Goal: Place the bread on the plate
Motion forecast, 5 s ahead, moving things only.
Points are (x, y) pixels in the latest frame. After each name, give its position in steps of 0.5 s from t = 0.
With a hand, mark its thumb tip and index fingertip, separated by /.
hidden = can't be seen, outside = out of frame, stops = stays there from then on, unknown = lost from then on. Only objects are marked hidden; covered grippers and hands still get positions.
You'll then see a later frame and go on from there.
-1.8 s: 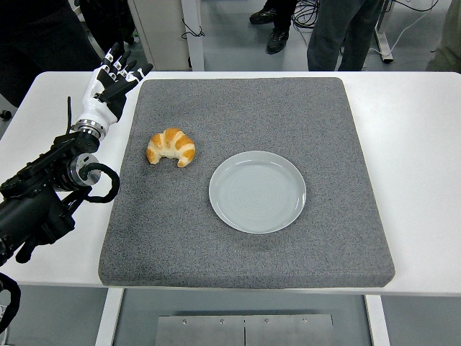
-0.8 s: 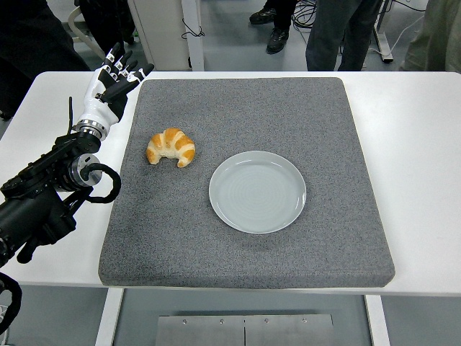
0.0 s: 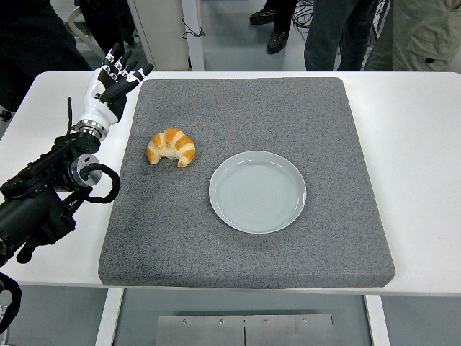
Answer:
golden croissant: (171, 146) (171, 146) (171, 146) (171, 146) (171, 146) (171, 146) (171, 146) (173, 145) (176, 145) (178, 145) (177, 133)
white and black robot hand: (152, 66)/(118, 44) (157, 62)/(123, 38) (175, 56)/(141, 11) (182, 103)/(172, 41) (174, 139)/(186, 76) (173, 162)/(188, 101) (177, 164)/(188, 106) (179, 163)/(192, 105) (182, 161)/(195, 119) (184, 160)/(196, 134) (184, 148)/(196, 123)

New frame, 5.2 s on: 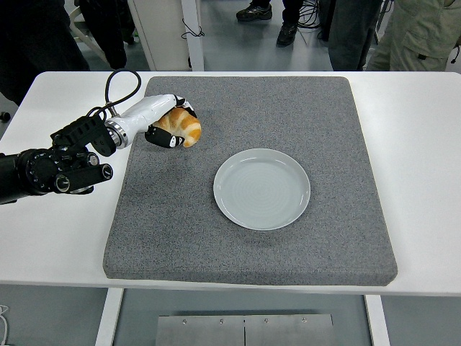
golden croissant: (177, 125) (168, 89) (162, 58) (164, 45) (181, 51) (236, 63) (289, 76) (296, 105) (308, 150) (272, 173) (263, 185)
white and black robot hand: (184, 141)/(196, 116) (174, 105)/(188, 80) (169, 75)/(184, 49) (171, 63)/(186, 35) (188, 69)/(203, 40) (241, 79)/(259, 51) (292, 92)/(314, 64) (298, 121)/(323, 95) (307, 165)/(334, 142) (271, 186)/(296, 166) (263, 197)/(288, 177)

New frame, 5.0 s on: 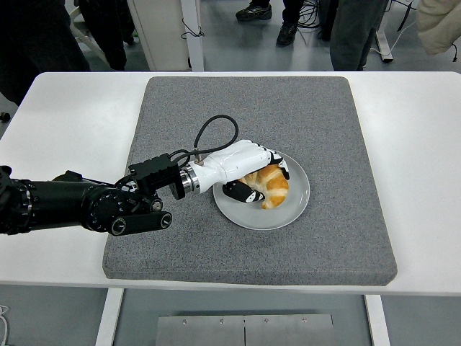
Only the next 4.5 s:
golden croissant: (264, 185) (260, 187) (258, 187) (255, 183) (254, 180) (260, 179) stops
white and black robot hand: (264, 197)/(288, 177) (259, 200)/(283, 180) (258, 200)/(281, 178) (256, 197)/(283, 170) (256, 194)/(286, 158) (263, 193)/(290, 141) (259, 140)/(262, 73) (230, 71)/(207, 12) (186, 40)/(151, 4) (163, 56)/(127, 22)

